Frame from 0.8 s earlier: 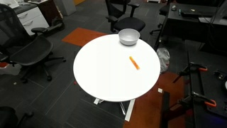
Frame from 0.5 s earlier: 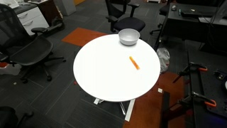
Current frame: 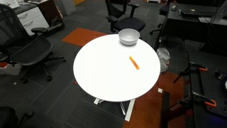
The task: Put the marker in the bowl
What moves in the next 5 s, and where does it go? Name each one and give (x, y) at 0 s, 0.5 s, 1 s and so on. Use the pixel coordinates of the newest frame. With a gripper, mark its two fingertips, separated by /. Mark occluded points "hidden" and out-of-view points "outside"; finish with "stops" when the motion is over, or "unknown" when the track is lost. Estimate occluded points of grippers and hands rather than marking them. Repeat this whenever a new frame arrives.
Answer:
orange marker: (134, 63) (134, 63) (134, 63) (134, 63) (134, 63) (134, 63) (134, 62) (133, 58) (130, 48) (126, 27) (126, 28)
gripper: outside (160, 20)/(156, 23) (147, 40)/(138, 45) (140, 48)/(130, 53) (138, 52)/(129, 57) (137, 53)/(128, 58) (133, 55)/(129, 58) (132, 56)/(130, 57) (126, 43)/(124, 44) (124, 15)/(121, 15) (126, 7)/(124, 7)

